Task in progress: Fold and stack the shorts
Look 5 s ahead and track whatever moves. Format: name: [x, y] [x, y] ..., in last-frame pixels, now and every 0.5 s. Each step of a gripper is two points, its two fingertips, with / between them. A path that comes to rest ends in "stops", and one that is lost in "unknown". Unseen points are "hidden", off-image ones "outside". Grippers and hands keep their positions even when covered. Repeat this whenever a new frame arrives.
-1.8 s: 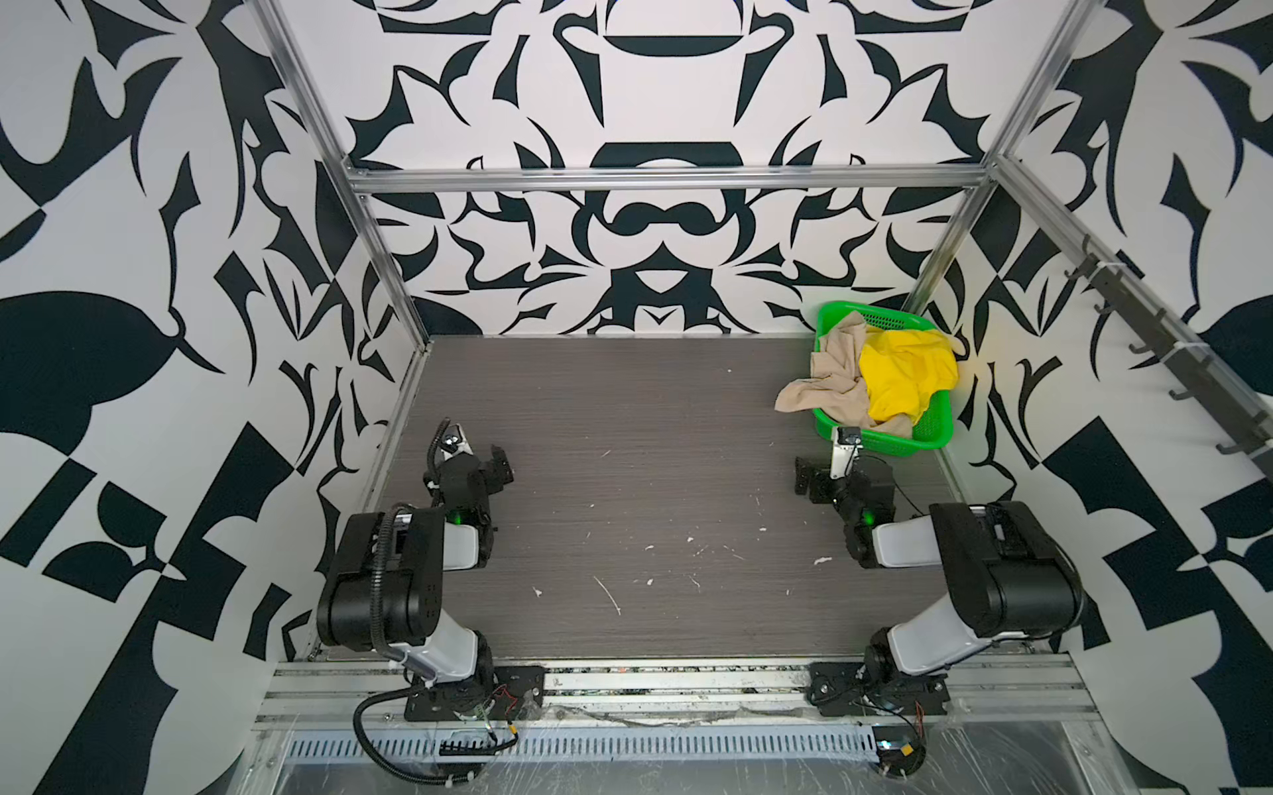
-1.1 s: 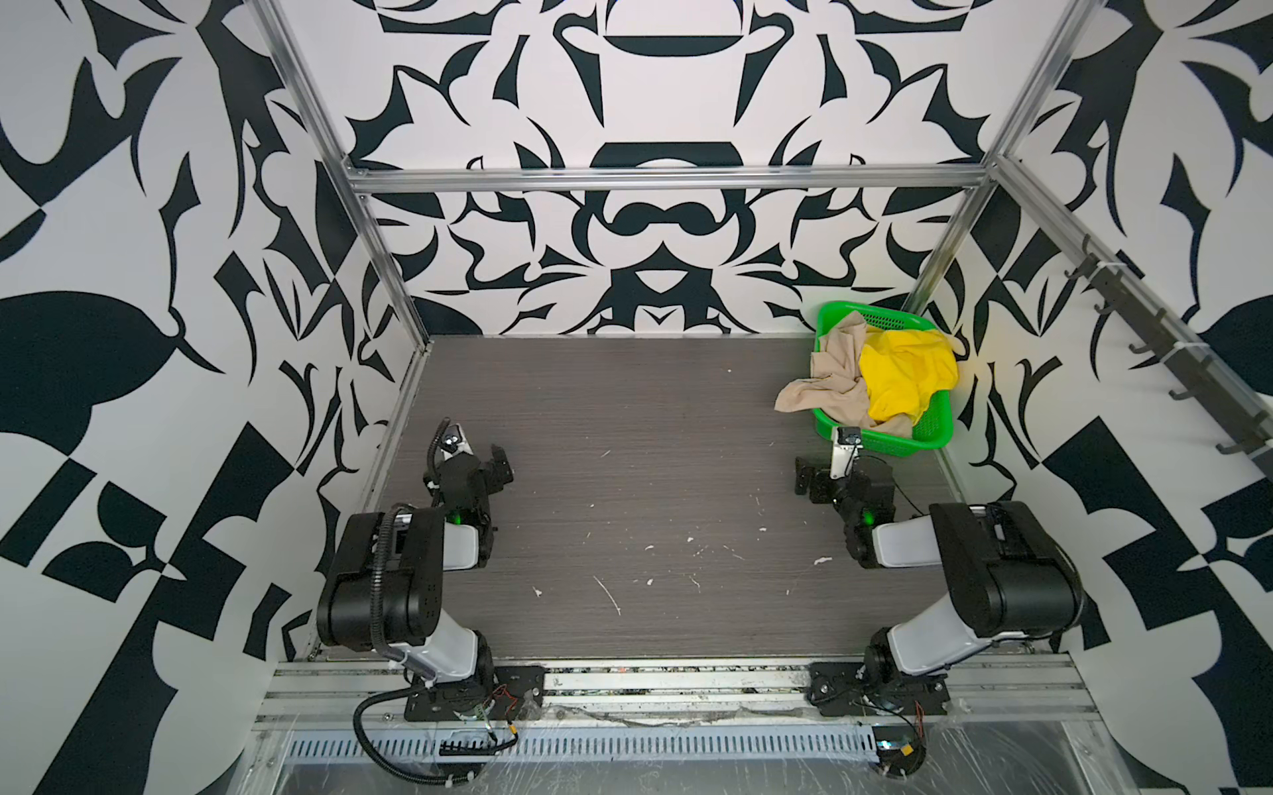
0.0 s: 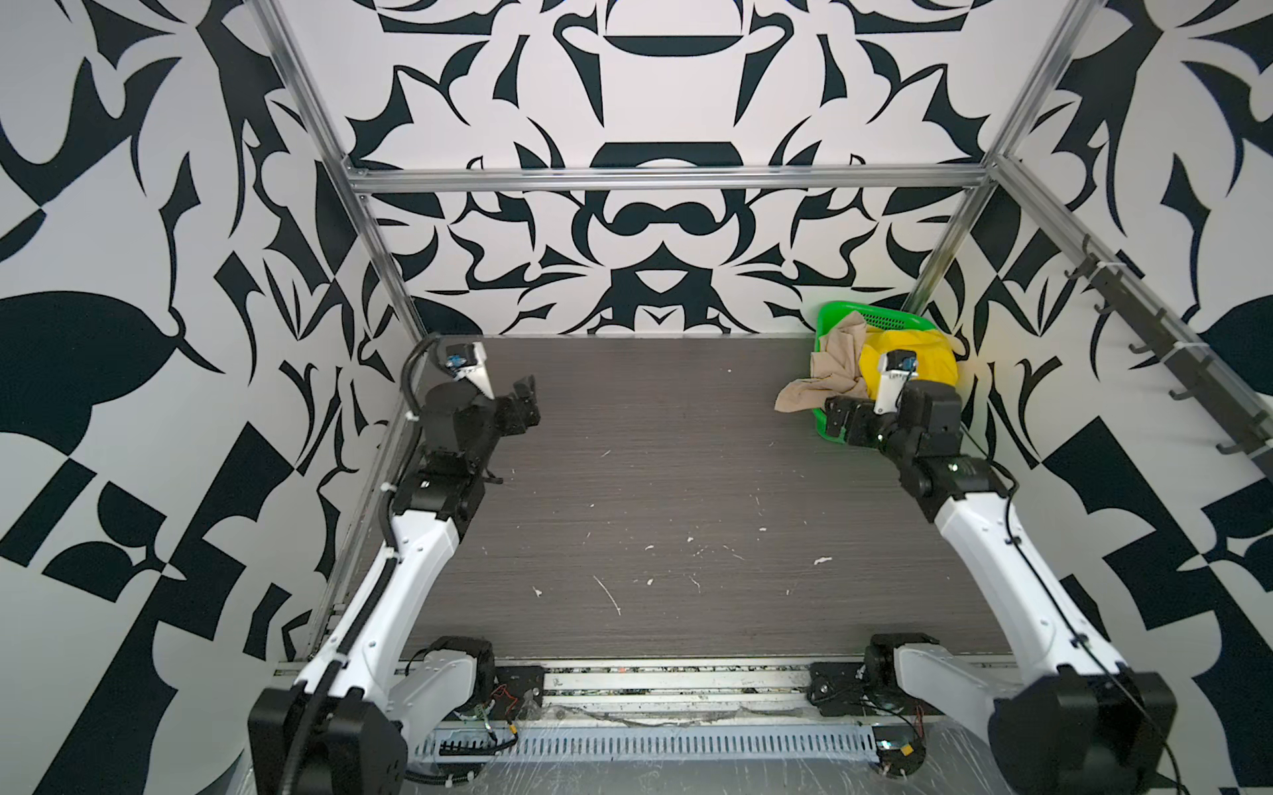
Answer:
yellow shorts: [907, 372] [906, 372] [904, 371] [892, 365] [876, 348] [883, 331] [881, 313] [869, 282] [734, 367] [599, 451] [589, 487]
beige shorts: [847, 384] [847, 384] [847, 384] [841, 384] [826, 382] [817, 378] [811, 378] stops
robot's left gripper: [487, 386]/[533, 379] [541, 408]/[583, 405] [548, 412]/[589, 409] [551, 411]/[591, 408] [548, 404]/[589, 400] [551, 404]/[592, 401] [558, 394]/[599, 393] [550, 388]/[593, 387] [518, 379]/[567, 376] [489, 392]/[541, 384] [495, 399]/[546, 392]
robot's right gripper: [830, 402]/[884, 409] [894, 391]/[933, 422] [890, 372]/[914, 400] [900, 369]/[903, 372] [905, 323]/[906, 323] [917, 302]/[918, 302] [917, 260]/[919, 261] [906, 144]/[908, 144] [758, 191]/[759, 190] [626, 340]/[642, 329] [710, 343]/[755, 324]

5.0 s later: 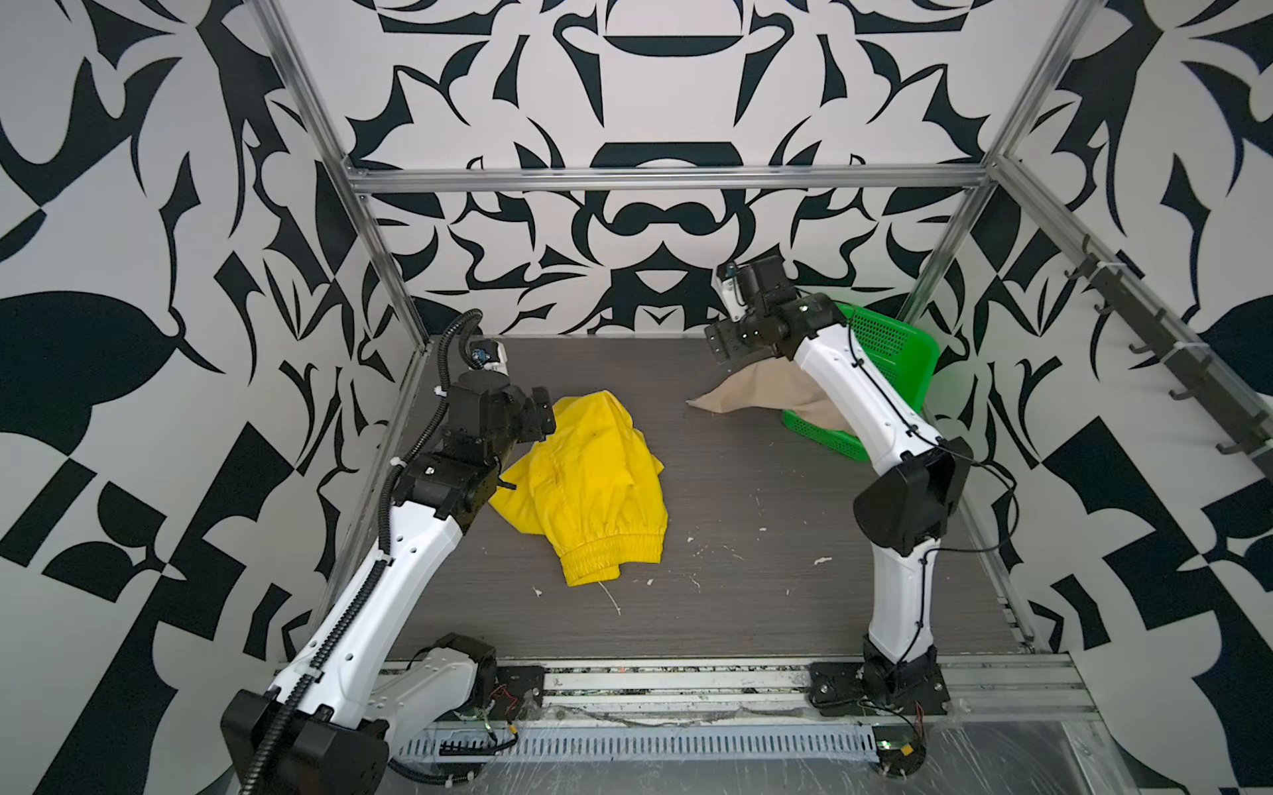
beige shorts: [802, 378] [802, 378] [813, 379] [835, 378] [843, 385] [842, 390] [850, 390] [860, 391] stops
robot's left gripper: [495, 399]/[546, 392] [506, 403]/[555, 397] [509, 402]/[558, 397] [510, 401]/[559, 395] [515, 401]/[564, 395] [517, 401]/[565, 395] [528, 410]/[574, 403] [543, 438]/[586, 430] [545, 513]/[582, 489] [564, 542]/[579, 530] [578, 415]/[585, 411]
robot's right gripper: [710, 343]/[755, 324] [744, 384]/[785, 364] [774, 365]/[775, 364] [890, 274]/[892, 274] [842, 386]/[871, 381] [767, 320]/[809, 309] [733, 383]/[767, 375] [770, 412]/[808, 406] [698, 449]/[733, 429] [645, 531]/[669, 496] [642, 511]/[669, 475]

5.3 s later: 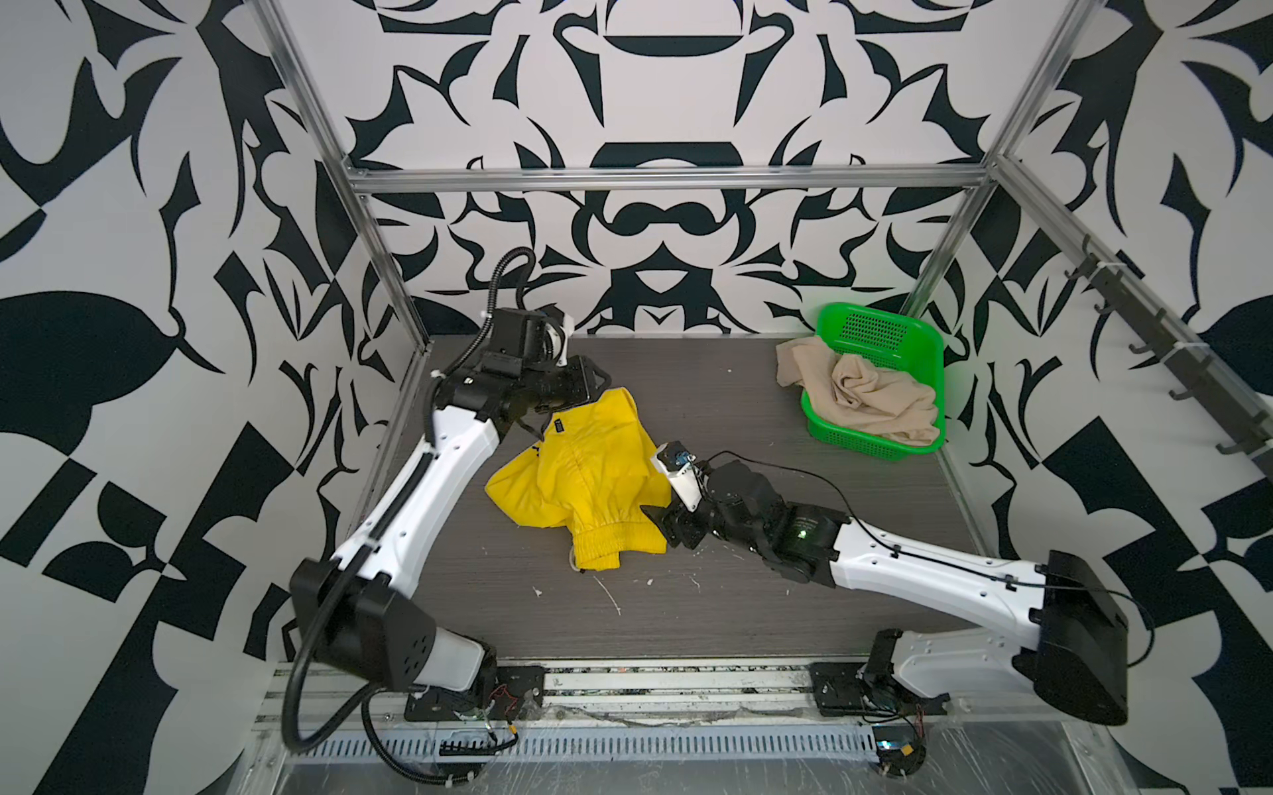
yellow shorts: [589, 479] [589, 478] [588, 473] [599, 451] [614, 419] [611, 394] [612, 388] [603, 388] [553, 372] [563, 374] [615, 415]
robot's left gripper: [596, 386]/[610, 381] [571, 417]/[596, 408] [554, 428]/[581, 417] [520, 416]/[554, 409] [548, 446]/[581, 452] [575, 469]/[608, 475] [567, 469]/[589, 465] [508, 434]/[509, 434] [430, 335]/[431, 335] [413, 334]/[415, 335] [457, 319]/[458, 320]
robot's right gripper: [642, 507]/[671, 475] [582, 560]/[619, 514] [591, 524]/[602, 513] [601, 403]/[602, 402] [603, 329]/[605, 328] [601, 309]/[603, 309] [599, 309]/[600, 308] [607, 305]/[609, 304] [611, 248]/[612, 247] [671, 277]/[673, 277] [716, 277]/[718, 276]

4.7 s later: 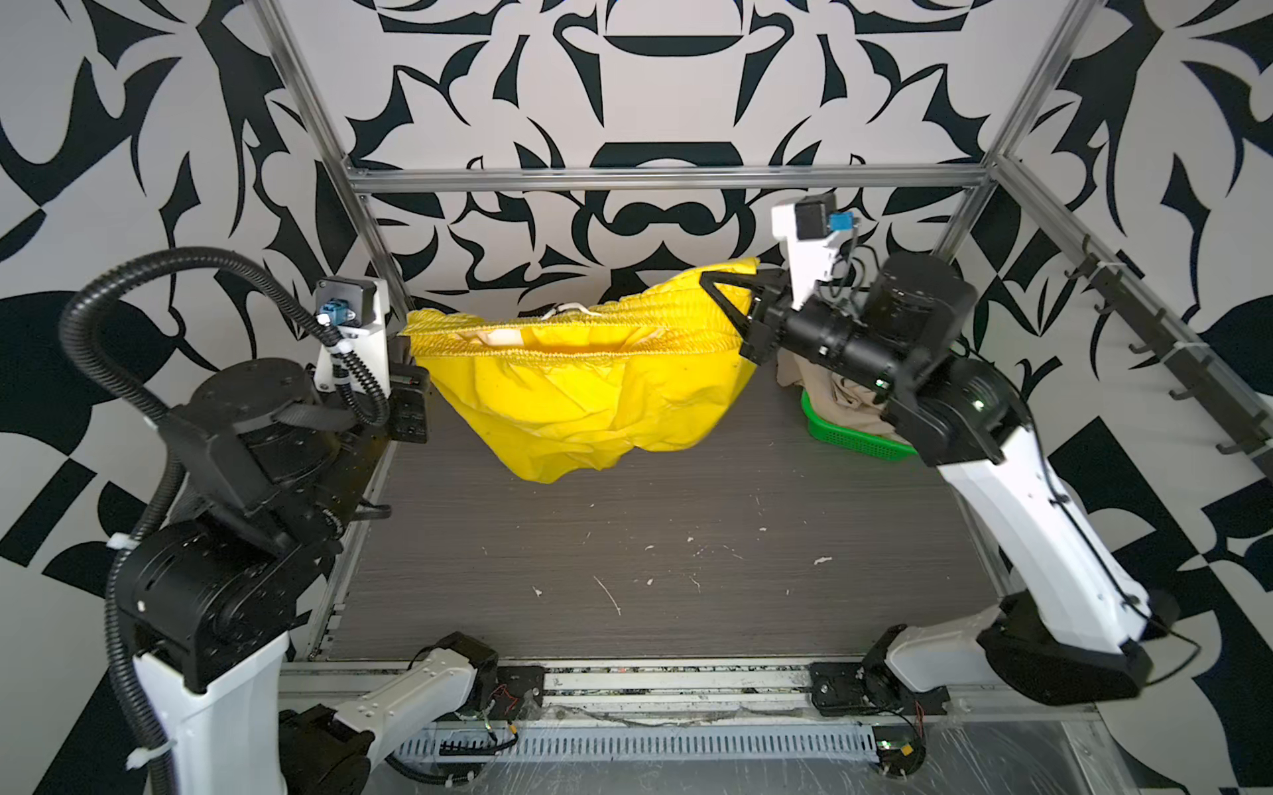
yellow shorts: [589, 378] [629, 433] [584, 338] [613, 400] [638, 451] [640, 455] [638, 457] [614, 465] [597, 471] stops
robot's left gripper: [406, 336]/[408, 336] [454, 300]/[455, 300] [460, 291]/[462, 291] [508, 489]/[509, 489] [510, 520]/[539, 505] [559, 480]/[582, 466] [571, 498]/[590, 484] [557, 553]/[574, 535] [571, 501]/[594, 493] [659, 530]/[671, 557] [678, 559]/[679, 592]
robot's right gripper: [706, 276]/[707, 275] [691, 277]/[693, 276] [678, 252]/[679, 252] [698, 436]/[699, 436] [749, 465]/[780, 467] [702, 479]/[731, 479] [719, 499]/[748, 502] [692, 458]/[718, 457] [708, 437]/[734, 438] [728, 490]/[753, 496] [737, 492]/[762, 499]

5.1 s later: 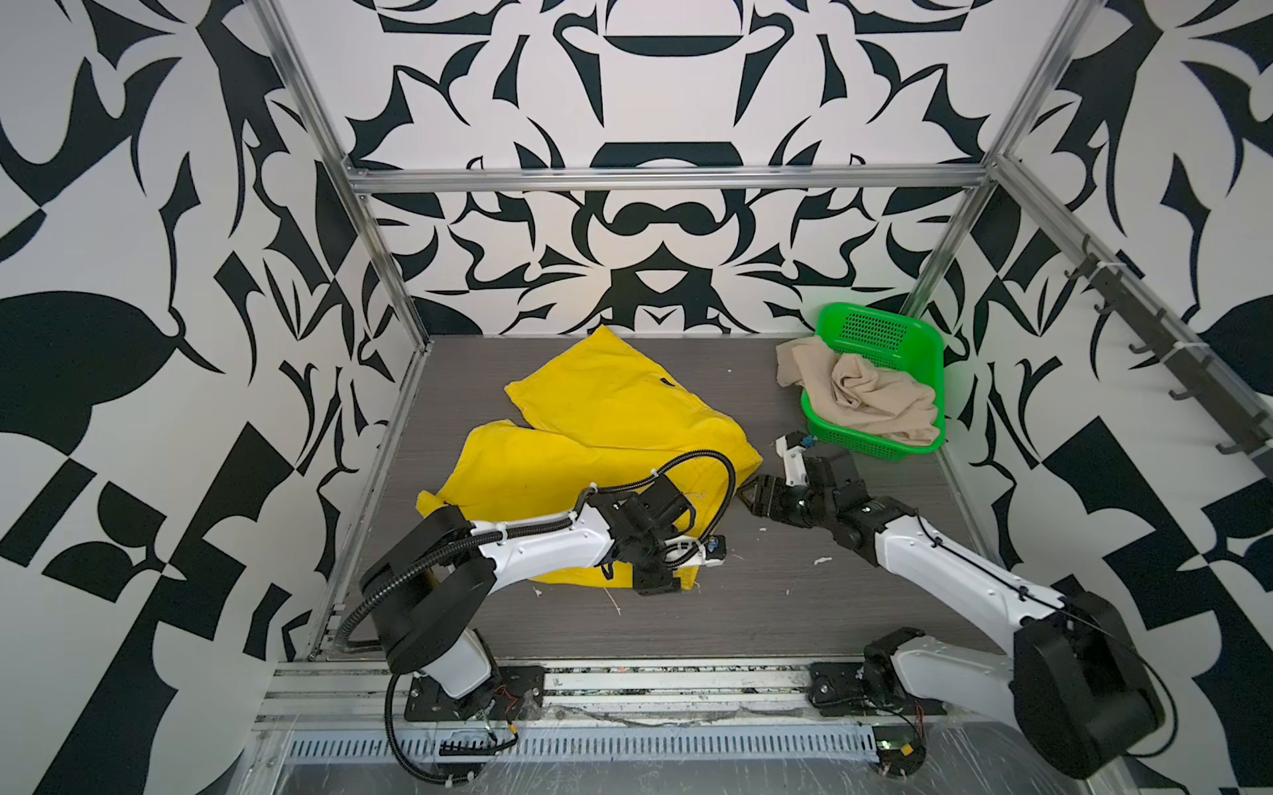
yellow shorts: [597, 471] [597, 469] [601, 465] [607, 463] [612, 462] [616, 460] [617, 459] [619, 457] [636, 433] stops
robot's left gripper: [676, 559]/[677, 591] [680, 565]/[681, 574] [702, 529]/[705, 533] [717, 535]/[719, 540] [733, 524]/[739, 533] [708, 497]/[728, 519] [589, 450]/[615, 449] [576, 454]/[598, 448] [587, 411]/[607, 405] [503, 444]/[525, 428] [481, 507]/[495, 485]
robot's right gripper: [737, 492]/[762, 499] [741, 492]/[766, 501] [735, 502]/[761, 525] [728, 504]/[745, 537] [723, 501]/[736, 535] [724, 513]/[736, 535] [735, 529]/[736, 531] [738, 517]/[739, 518] [741, 502]/[742, 503] stops

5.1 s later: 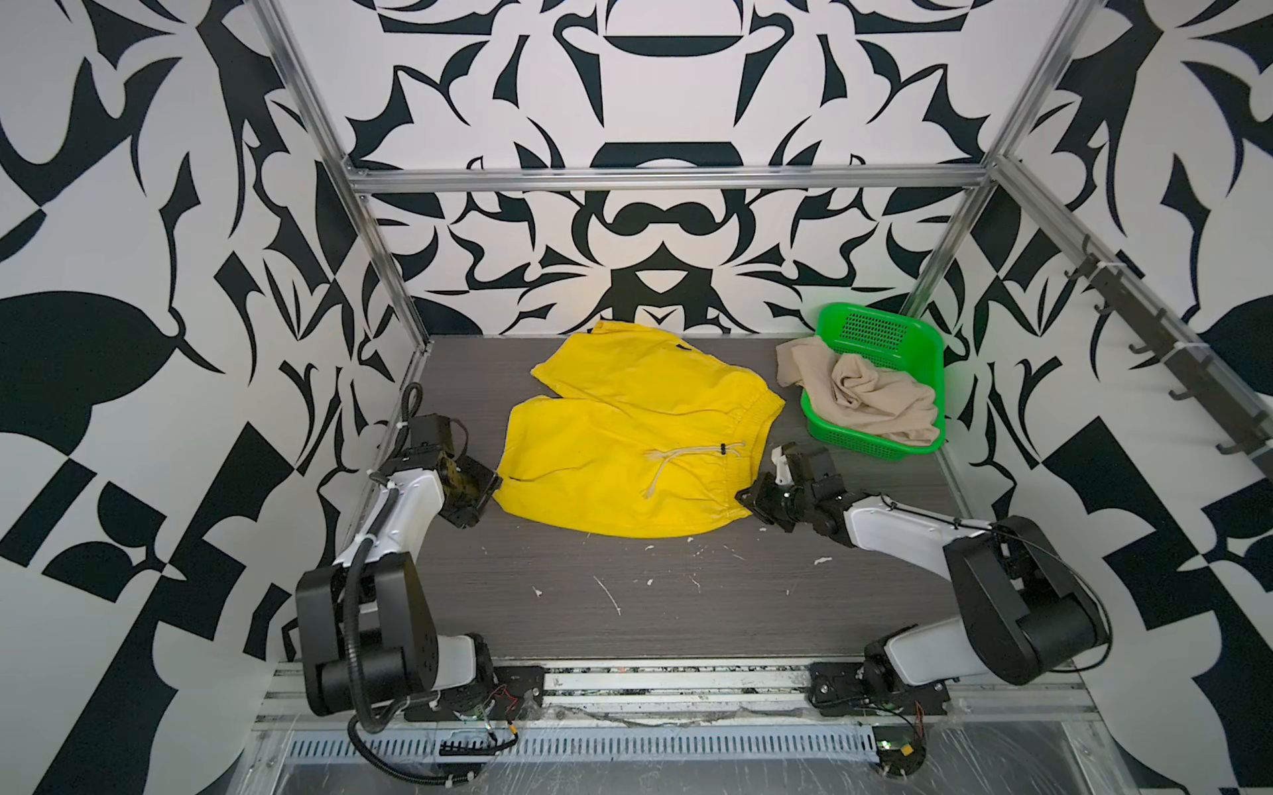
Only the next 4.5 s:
yellow shorts: [636, 433] [636, 433] [636, 433] [634, 429] [624, 414] [627, 427] [622, 405] [633, 465] stops
robot's left gripper: [484, 508]/[498, 486] [487, 499]/[502, 473] [488, 496]/[502, 472] [493, 488]/[493, 487] [437, 418]/[439, 417] [460, 500]/[461, 498] [438, 418]/[442, 415] [460, 514]/[483, 491] [494, 466]/[511, 447] [502, 460]/[517, 442]
robot's right gripper: [737, 499]/[739, 500] [736, 499]/[737, 500] [735, 498]/[736, 499] [735, 499]/[736, 500] [730, 419]/[731, 420] [741, 501]/[742, 502] [732, 398]/[734, 398] [762, 517]/[780, 524] [713, 464]/[741, 464] [658, 485]/[683, 482]

